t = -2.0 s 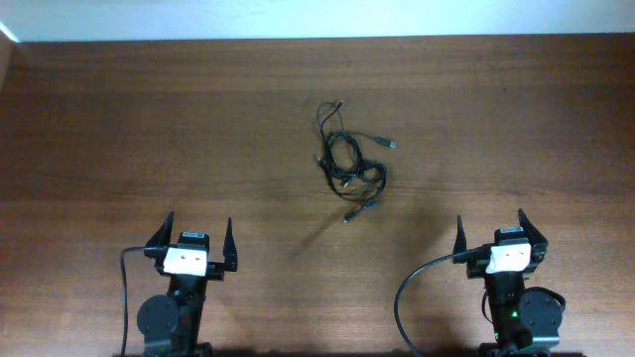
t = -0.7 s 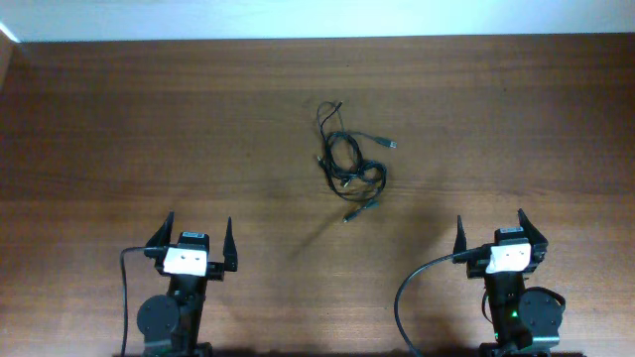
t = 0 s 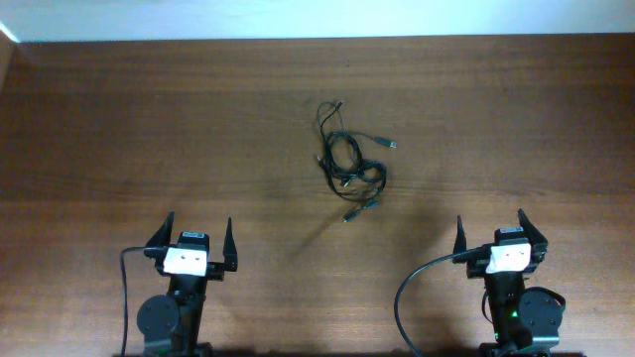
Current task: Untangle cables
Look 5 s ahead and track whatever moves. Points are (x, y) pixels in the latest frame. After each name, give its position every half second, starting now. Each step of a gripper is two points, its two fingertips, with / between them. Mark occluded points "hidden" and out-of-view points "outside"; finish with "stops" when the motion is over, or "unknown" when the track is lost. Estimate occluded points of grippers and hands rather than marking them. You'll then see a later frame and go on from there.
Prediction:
robot's left gripper: (174, 214)/(228, 220) (175, 214)/(229, 220) (174, 208)/(230, 217) (185, 172)/(237, 187) (245, 131)/(288, 150) (280, 129)/(323, 144) (297, 122)/(340, 131) (300, 133)/(341, 142) (302, 141)/(344, 146) (302, 140)/(344, 144) (314, 145)/(335, 148)

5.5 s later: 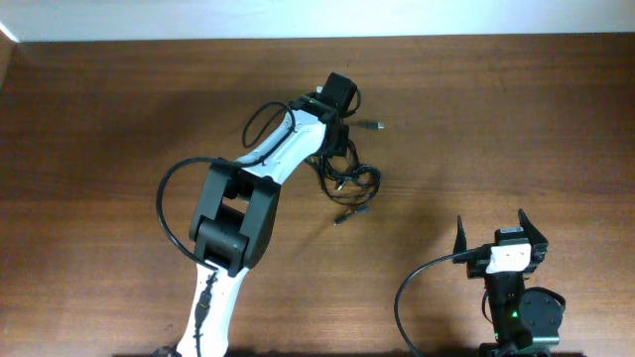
tangled black cable bundle: (345, 164) (339, 150) (333, 135) (331, 125) (334, 120) (338, 114) (345, 105) (367, 99) (367, 104) stops
robot's left gripper: (325, 147)/(326, 147) (311, 111)/(311, 111) (291, 79)/(291, 80) (333, 86)/(333, 86) (334, 82)/(334, 82) (333, 73)/(333, 73) (317, 61)/(318, 61) (347, 60)/(347, 60) (343, 60)/(343, 60) (352, 63)/(352, 63) (365, 62)/(365, 62)
robot's right gripper: (461, 217)/(517, 211) (461, 217)/(517, 211) (461, 217)/(518, 211) (455, 215)/(512, 203) (426, 169)/(470, 148) (402, 163)/(428, 150) (402, 163)/(429, 147) (403, 161)/(429, 138) (406, 145)/(429, 121) (401, 149)/(415, 124) (405, 141)/(408, 135)

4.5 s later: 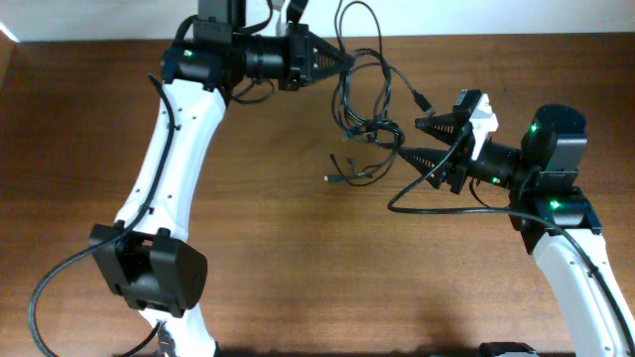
tangled black cable bundle: (369, 105) (371, 105) (373, 106) (376, 109) (380, 117) (382, 128) (383, 148) (384, 153) (383, 158) (380, 160) (366, 145)
robot's left gripper: (352, 63)/(352, 63) (365, 62)/(365, 62) (359, 59)/(359, 59) (369, 63)/(369, 63) (357, 63)/(378, 48) (339, 68)/(367, 93) (372, 108)/(384, 149) (382, 116)/(388, 154) (394, 131)/(398, 160) (394, 148)/(394, 150) (389, 136)/(389, 138)
robot's right gripper: (401, 149)/(415, 124) (405, 141)/(408, 135) (406, 139)/(407, 137) (404, 142)/(408, 135) (406, 139)/(406, 138) (405, 143)/(405, 143) (405, 149)/(405, 149) (403, 152)/(403, 151) (401, 154)/(401, 154) (402, 153)/(402, 152) (403, 148)/(403, 148)

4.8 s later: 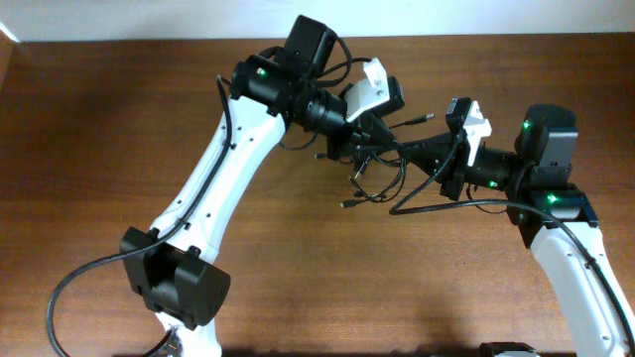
tangled black cable bundle: (376, 159) (351, 124) (346, 121) (366, 141) (377, 145) (376, 137) (375, 130) (379, 129) (395, 149) (399, 171) (396, 175)
robot's left gripper: (394, 144)/(394, 146) (380, 108)/(380, 109) (341, 78)/(341, 78) (382, 116)/(382, 116) (391, 118)/(391, 119) (396, 88)/(396, 88) (371, 73)/(372, 73) (396, 103)/(397, 104) (388, 87)/(388, 87) (345, 82)/(385, 105) (354, 125)/(373, 165)
robot's right gripper: (402, 151)/(402, 150) (402, 150)/(402, 150) (399, 159)/(407, 142) (400, 155)/(416, 129) (408, 143)/(408, 143) (407, 151)/(407, 151) (402, 158)/(412, 142) (409, 141)/(412, 136) (408, 147)/(408, 147) (407, 150)/(407, 150) (403, 147)/(403, 147)

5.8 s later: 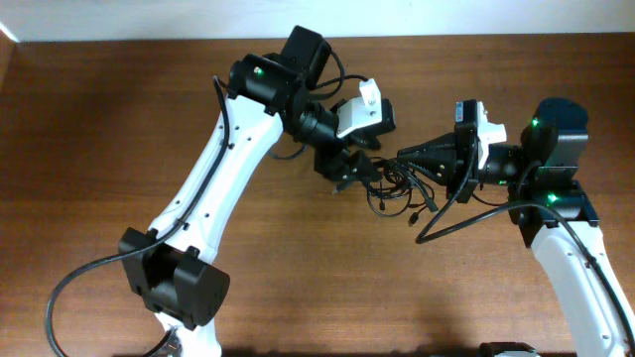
tangled black cable bundle: (395, 184) (374, 155) (360, 138) (367, 153) (383, 160) (394, 158) (385, 143) (375, 137) (400, 152) (394, 130) (386, 113)
robot's left gripper: (379, 148)/(381, 178) (382, 164)/(382, 164) (347, 105)/(347, 105) (356, 131)/(356, 131) (380, 148)/(380, 148) (386, 130)/(386, 130) (378, 107)/(378, 107) (366, 109)/(366, 109) (405, 129)/(405, 129) (414, 107)/(414, 107) (382, 68)/(382, 68)
robot's right gripper: (399, 155)/(399, 155) (399, 156)/(399, 156) (398, 164)/(399, 150) (394, 159)/(413, 115) (396, 156)/(415, 119) (394, 172)/(406, 141) (394, 176)/(405, 149) (399, 143)/(419, 109) (419, 120)/(429, 111) (420, 129)/(424, 126) (420, 133)/(422, 131)

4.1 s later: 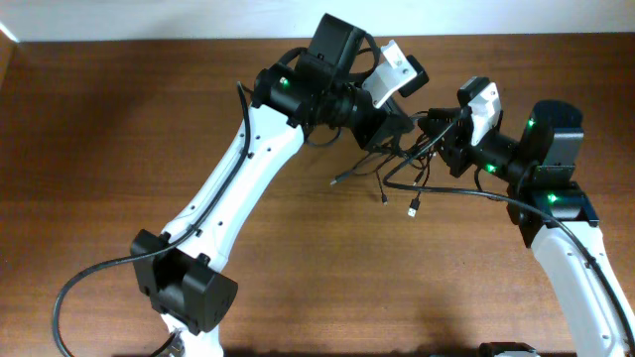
tangled black cable bundle: (404, 154) (392, 126) (386, 116) (390, 138) (398, 150) (399, 142) (395, 125) (380, 122) (372, 125) (381, 130) (384, 136)
robot's left gripper: (410, 127)/(410, 127) (405, 97)/(405, 97) (379, 76)/(379, 76) (394, 99)/(394, 99) (425, 111)/(425, 111) (388, 81)/(388, 81) (369, 73)/(369, 73) (365, 73)/(365, 73) (373, 80)/(373, 80) (379, 75)/(379, 75) (404, 92)/(404, 92)
robot's right gripper: (420, 121)/(429, 113) (420, 130)/(424, 127) (415, 132)/(428, 121) (409, 125)/(439, 99) (414, 125)/(441, 106) (413, 125)/(440, 106) (409, 117)/(436, 92) (408, 102)/(434, 67) (414, 95)/(434, 75) (422, 128)/(434, 116) (414, 138)/(434, 112)

